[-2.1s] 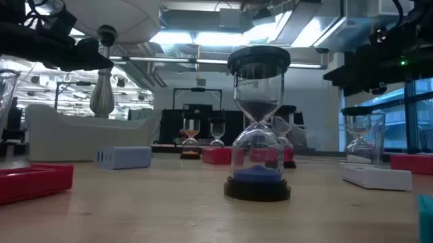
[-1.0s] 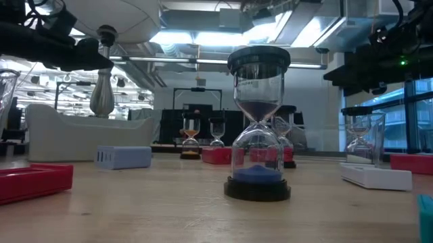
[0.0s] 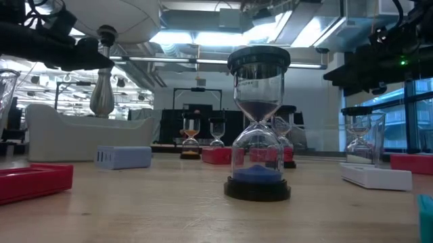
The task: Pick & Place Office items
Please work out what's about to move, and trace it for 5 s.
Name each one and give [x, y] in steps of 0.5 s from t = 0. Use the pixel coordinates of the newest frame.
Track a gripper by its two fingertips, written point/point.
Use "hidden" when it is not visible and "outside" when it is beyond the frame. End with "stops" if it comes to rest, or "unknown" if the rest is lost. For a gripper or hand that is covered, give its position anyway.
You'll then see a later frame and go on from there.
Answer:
white sand hourglass: [359, 138] [359, 138] [359, 138] [359, 138] [359, 138] [359, 138] [359, 138] [359, 138] [348, 124] [321, 81] [345, 103]
robot's left gripper: [103, 65]/[115, 64] [104, 65]/[116, 64] [113, 53]/[121, 45] [101, 61]/[113, 56] [101, 64]/[113, 59] stops
robot's right gripper: [323, 77]/[331, 83] [323, 67]/[325, 85] [323, 64]/[325, 82] [323, 57]/[328, 70] [319, 72]/[313, 85] [341, 91]/[333, 105] [351, 109]/[342, 120] [358, 130]/[348, 133] [348, 121]/[342, 125] [312, 64]/[319, 61] [334, 101]/[345, 99]

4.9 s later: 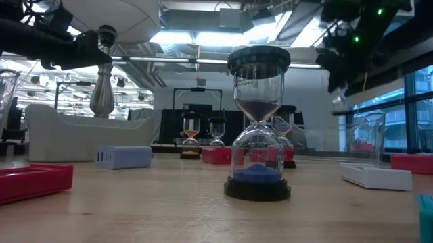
white sand hourglass: [339, 93] [355, 126] [350, 132] [352, 136] [353, 141] [349, 140] stops
robot's left gripper: [100, 63]/[112, 61] [100, 63]/[112, 61] [100, 63]/[112, 61] [100, 63]/[112, 61] [100, 63]/[112, 61] [100, 63]/[112, 61] [97, 63]/[110, 63] [91, 62]/[106, 62] [99, 58]/[112, 55] stops
robot's right gripper: [330, 92]/[341, 90] [342, 124]/[353, 121] [337, 125]/[348, 123] [338, 125]/[349, 123] [340, 135]/[353, 133] [327, 123]/[344, 120] [301, 93]/[319, 100] [307, 70]/[323, 84] [376, 93]/[395, 103] [415, 146]/[429, 140] outside

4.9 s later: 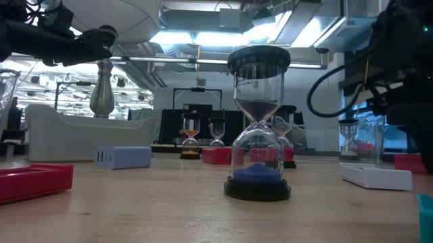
red charger block: [415, 164] [403, 164] [398, 163] [364, 133] [328, 102] [286, 64] [244, 26] [230, 31] [224, 26] [221, 20] [222, 18]
robot's left gripper: [99, 58]/[112, 56] [99, 58]/[112, 56] [99, 58]/[112, 56] [99, 54]/[111, 50] [122, 19]/[120, 2] [153, 32]/[151, 23] [188, 17]/[180, 18] [215, 22]/[203, 30] [221, 19]/[208, 21] [219, 23]/[212, 25] [219, 23]/[213, 24]
robot's right gripper: outside [409, 167]/[420, 161] [394, 164]/[405, 161] [387, 162]/[399, 160] [314, 84]/[321, 88] [271, 33]/[276, 51] [246, 16]/[244, 47] [232, 22]/[230, 53] [227, 13]/[222, 44] [226, 5]/[218, 36] outside/[216, 36]

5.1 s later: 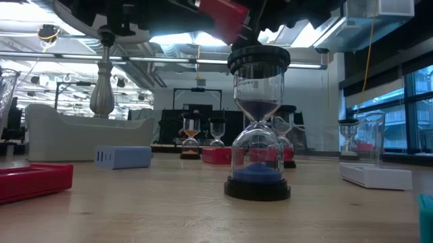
red charger block: [223, 18] [214, 41] [145, 80] [102, 111] [85, 125] [83, 128] [81, 133] hidden hidden hidden hidden
robot's left gripper: [219, 23]/[213, 23] [210, 46]/[207, 44] [143, 81]/[143, 80] [90, 112]/[91, 115] [78, 128]/[76, 132] [78, 127]/[77, 133] [76, 127]/[74, 135] [108, 94]/[107, 99] [124, 78]/[129, 84] [132, 72]/[140, 78] [132, 72]/[140, 77]
robot's right gripper: outside/[215, 38] [245, 32]/[242, 67] [277, 71]/[280, 85] [278, 76]/[282, 85] [278, 76]/[281, 85] [278, 76]/[281, 85] [278, 76]/[281, 85] [277, 76]/[282, 85] [293, 59]/[283, 69] [282, 79]/[279, 86] [282, 104]/[276, 105]

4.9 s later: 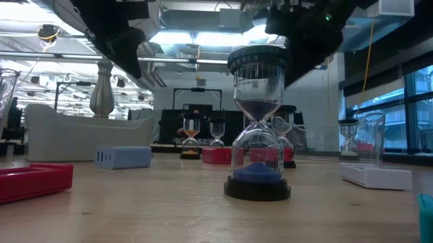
pink sand hourglass: [281, 137] [281, 137] [282, 132] [286, 103] [299, 96] [299, 129] [297, 138] stops
robot's left gripper: [132, 73]/[140, 77] [132, 72]/[140, 77] [133, 70]/[142, 75] [133, 70]/[142, 75] [136, 67]/[145, 72] [137, 66]/[146, 71] [141, 59]/[149, 65] [158, 71]/[166, 74] [186, 82]/[188, 87] [189, 85]/[195, 84] [189, 87]/[199, 82]
robot's right gripper: [277, 95]/[272, 97] [279, 118]/[275, 118] [275, 116]/[274, 118] [279, 79]/[282, 86] [294, 81]/[302, 83] [288, 119]/[297, 119] [285, 126]/[295, 124] [283, 113]/[299, 112] [290, 100]/[306, 102] stops

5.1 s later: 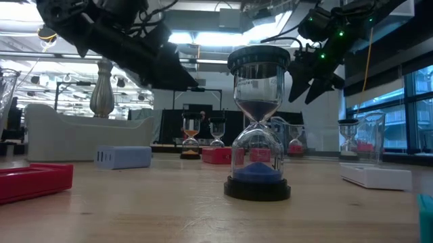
orange sand hourglass: [191, 136] [191, 136] [191, 136] [191, 136] [192, 135] [201, 94] [212, 16] [244, 2] [249, 5] [254, 7] [260, 8]
robot's left gripper: [187, 90]/[197, 86] [185, 110]/[196, 106] [190, 119]/[202, 116] [189, 126]/[202, 123] [193, 121]/[202, 119] [202, 85]/[210, 78] outside outside outside outside outside
robot's right gripper: [289, 100]/[305, 102] [289, 100]/[305, 102] [289, 100]/[304, 101] [289, 100]/[304, 101] [289, 100]/[304, 101] [278, 92]/[289, 96] [255, 16]/[249, 39] outside/[243, 1] outside outside outside

